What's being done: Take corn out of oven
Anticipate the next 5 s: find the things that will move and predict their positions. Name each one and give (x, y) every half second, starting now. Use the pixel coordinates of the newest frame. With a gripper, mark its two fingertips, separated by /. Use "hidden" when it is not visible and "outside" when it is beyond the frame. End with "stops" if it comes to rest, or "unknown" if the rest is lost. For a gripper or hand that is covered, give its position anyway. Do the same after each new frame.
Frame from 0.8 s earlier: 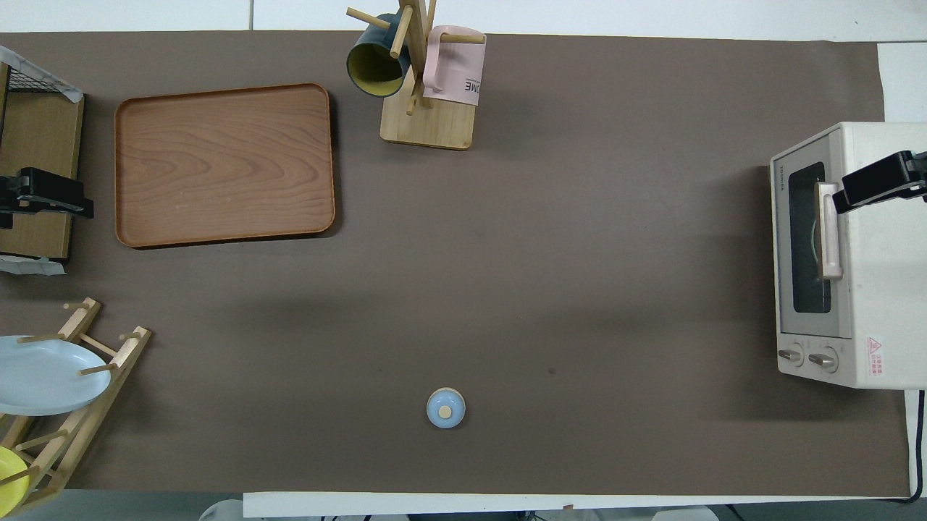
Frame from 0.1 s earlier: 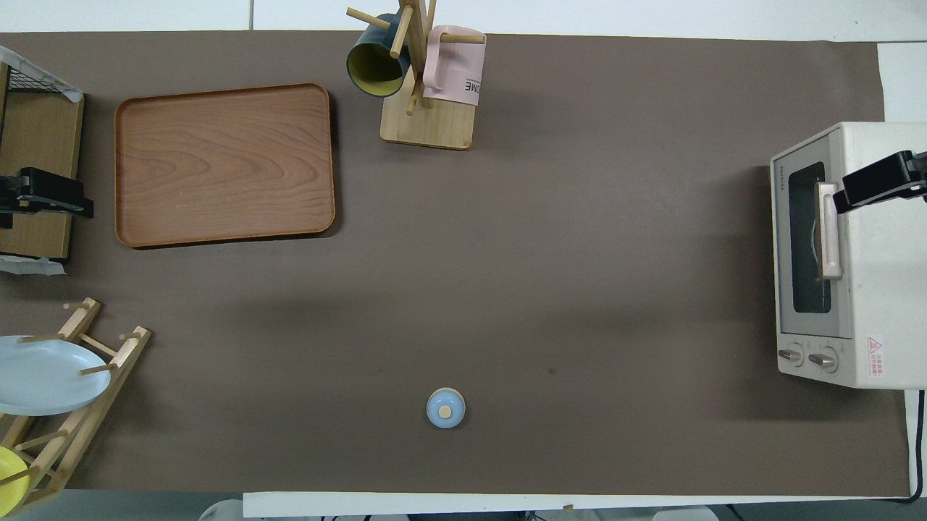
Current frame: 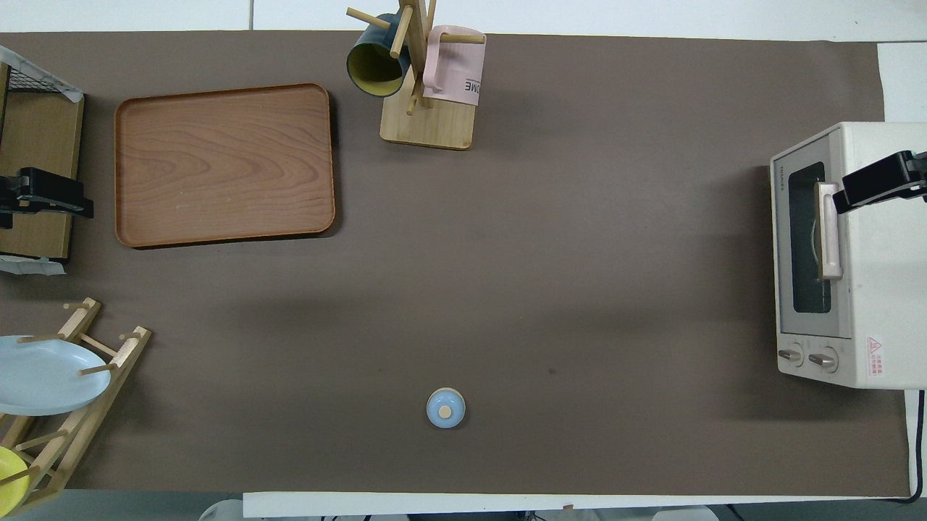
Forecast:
oven door with glass window: (810, 236) (810, 236) (810, 236) (810, 236) (810, 236) (807, 236) (779, 238) (736, 244) (729, 246) stops
robot's left gripper: (81, 209)/(2, 218) (81, 209)/(2, 218) (73, 238)/outside (59, 250)/outside stops
robot's right gripper: (924, 193)/(842, 204) (878, 185)/(830, 194) (832, 218)/(831, 218) (823, 229)/(823, 229) (822, 230)/(821, 231) (818, 230)/(818, 231) (762, 232)/(761, 232) (680, 235)/(679, 235) (643, 225)/(641, 225) (728, 213)/(697, 214) (748, 224)/(716, 225)

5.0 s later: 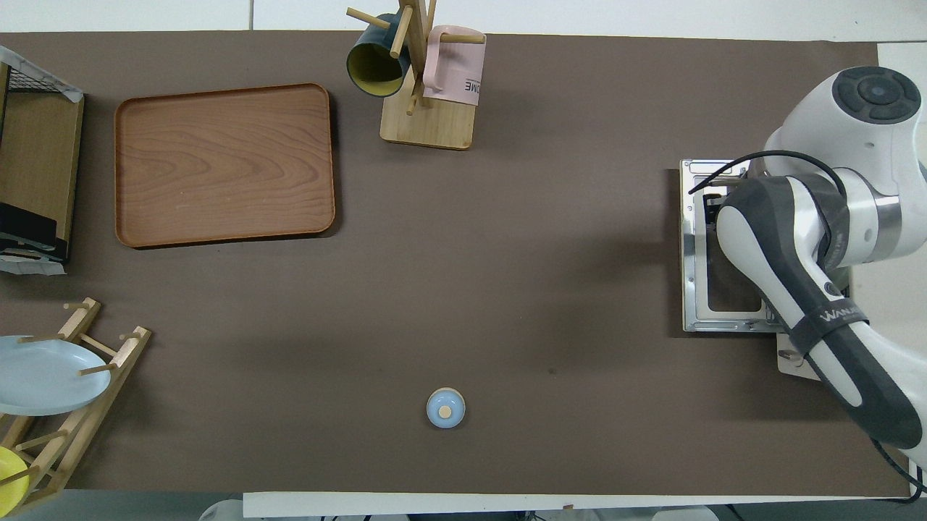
oven door with glass window: (729, 246) (729, 246) (729, 246) (729, 246) (729, 246) (729, 246) (729, 246) (729, 246) (729, 246) (729, 246) (758, 240)
light green plate: (804, 240) (804, 240) hidden hidden (525, 238) (451, 250) stops
yellow corn cob: hidden hidden hidden hidden (530, 238) (454, 249) (449, 250) (449, 250) (436, 244) (348, 205) (257, 168)
robot's left gripper: (53, 250)/outside (53, 250)/outside (53, 250)/outside (52, 250)/outside (51, 250)/outside (55, 252)/outside (221, 243)/(151, 257) (443, 264)/(393, 280) (456, 235)/(423, 250) (351, 192)/(321, 202) (252, 151)/(217, 160)
robot's right gripper: (748, 224)/(717, 226) (752, 231)/(722, 233) (743, 234)/(741, 234) (643, 230)/(642, 230) (456, 236)/(454, 236) (403, 242)/(394, 240) (529, 190)/(489, 182) (640, 223)/(636, 223) (667, 240)/(666, 240) (677, 243)/(676, 243) (708, 234)/(707, 235)

